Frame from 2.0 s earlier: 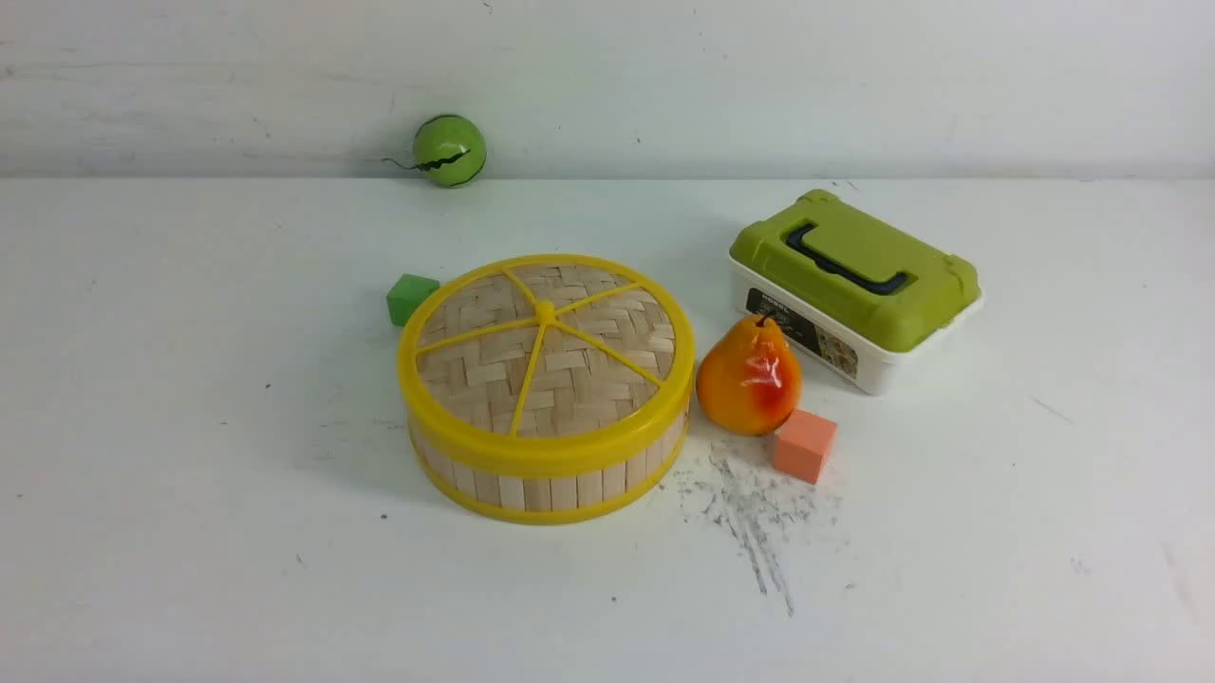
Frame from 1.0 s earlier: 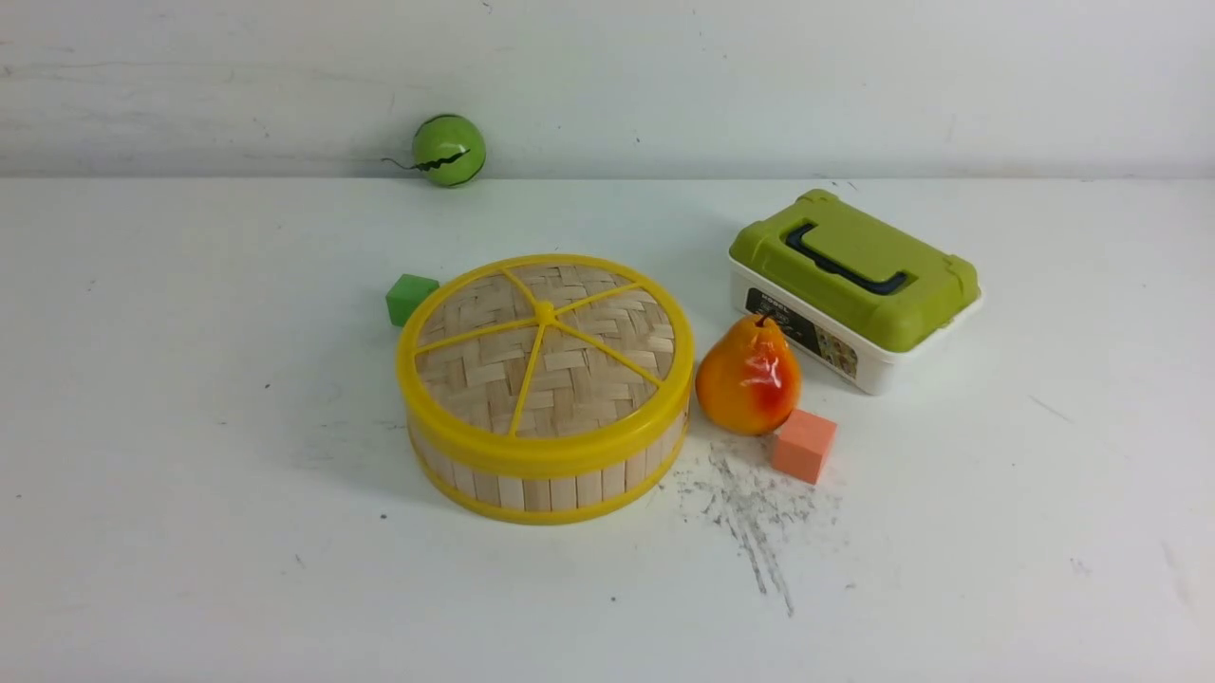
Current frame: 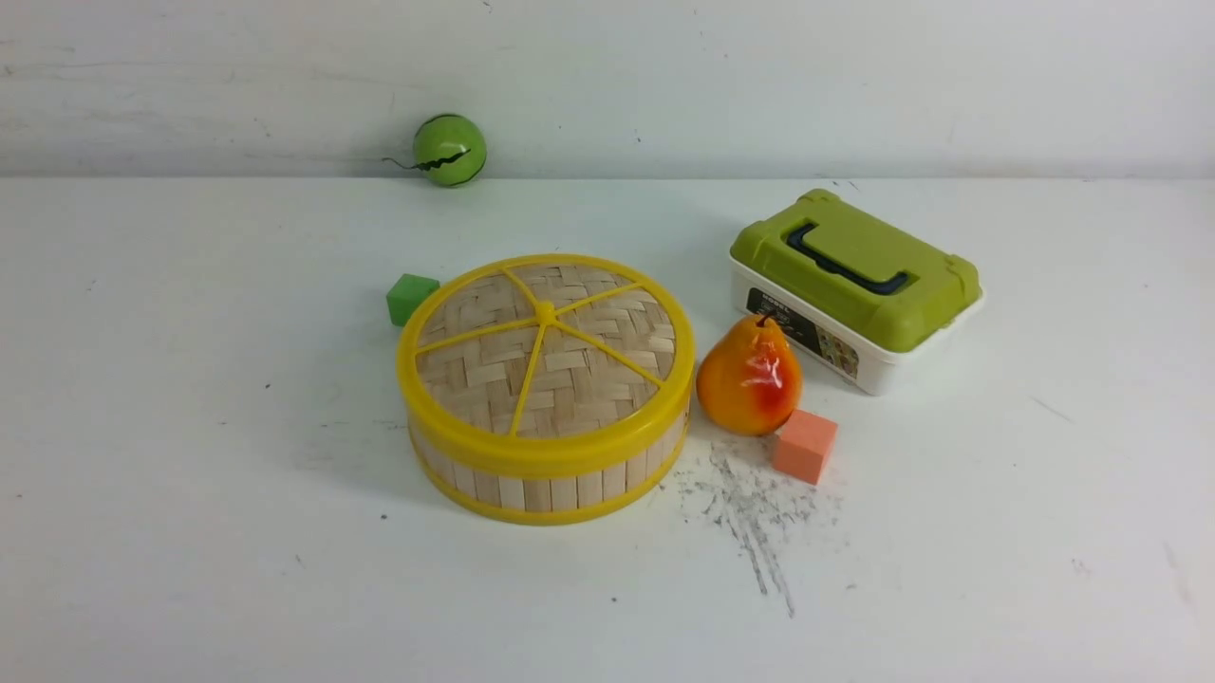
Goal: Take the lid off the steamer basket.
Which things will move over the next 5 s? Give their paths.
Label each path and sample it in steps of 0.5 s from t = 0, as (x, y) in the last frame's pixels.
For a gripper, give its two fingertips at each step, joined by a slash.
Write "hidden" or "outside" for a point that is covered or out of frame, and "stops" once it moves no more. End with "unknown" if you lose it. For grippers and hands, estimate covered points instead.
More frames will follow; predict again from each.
woven steamer lid with yellow rim: (545, 357) (545, 357) (545, 357) (545, 357) (545, 357) (545, 357) (545, 357) (545, 357) (545, 357) (514, 305) (369, 133)
robot's left gripper: outside outside outside (222, 557)/(222, 557) (492, 478)/(492, 478) (528, 287)/(539, 288) (523, 269)/(565, 278) (537, 277)/(578, 284) (544, 306)/(561, 308) (536, 234)/(554, 235) (372, 26)/(395, 31)

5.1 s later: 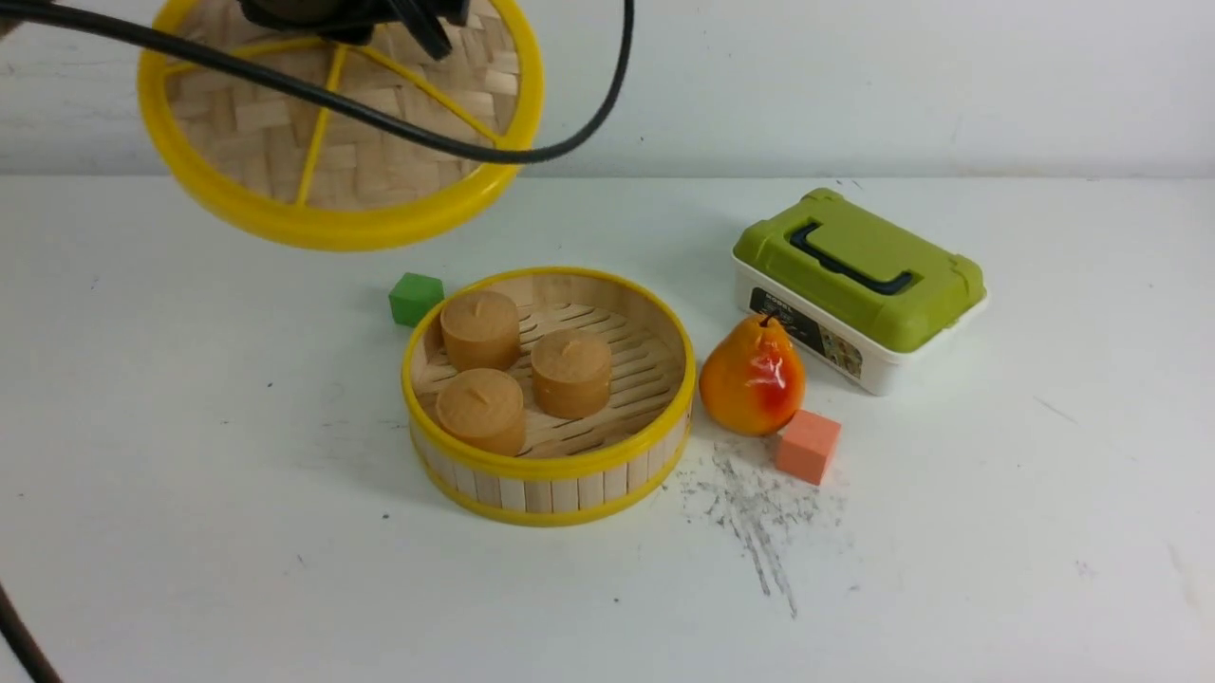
woven steamer lid with yellow rim: (340, 99) (175, 364) (243, 412) (253, 418) stops
robot's left gripper: (331, 10)/(354, 15) (167, 299)/(187, 298) (237, 364)/(255, 363) (179, 214)/(210, 210) outside outside outside outside outside stops

